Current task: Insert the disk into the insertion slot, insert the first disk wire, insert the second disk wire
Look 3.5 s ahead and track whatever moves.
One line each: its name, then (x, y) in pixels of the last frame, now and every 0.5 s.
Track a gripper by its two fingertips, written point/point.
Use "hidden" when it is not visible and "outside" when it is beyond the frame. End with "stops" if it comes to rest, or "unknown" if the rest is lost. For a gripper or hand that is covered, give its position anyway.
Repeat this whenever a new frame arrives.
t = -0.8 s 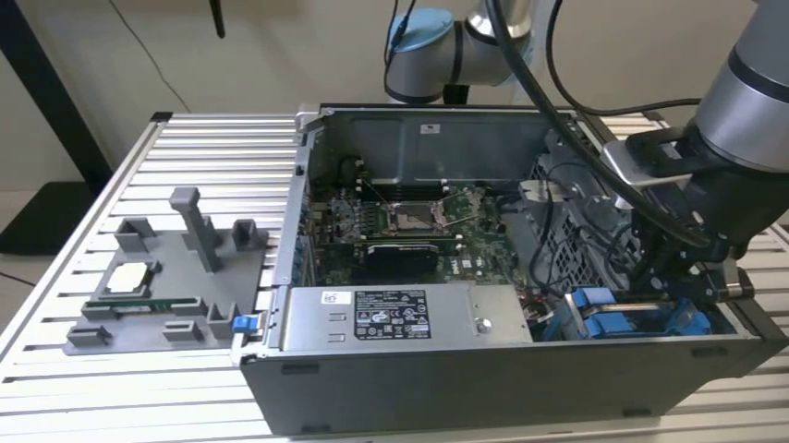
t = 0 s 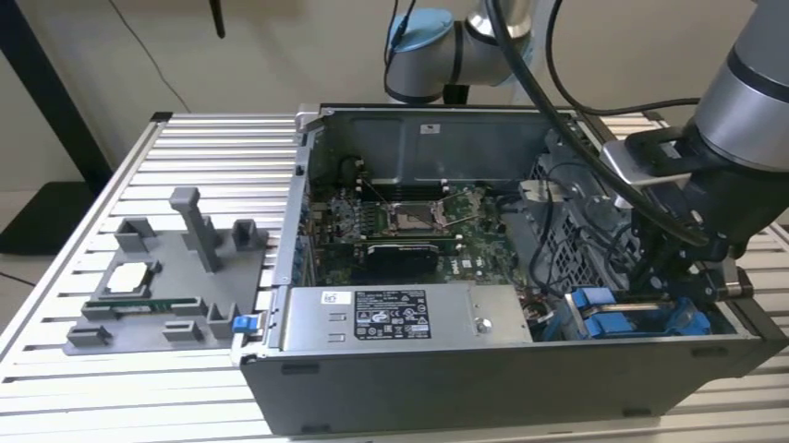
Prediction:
gripper: (642, 284)/(642, 284) (641, 284)/(641, 284) (640, 286)/(640, 286) (637, 289)/(637, 289) (624, 245)/(665, 322) (635, 229)/(680, 307) (646, 212)/(695, 291) (656, 196)/(710, 276)

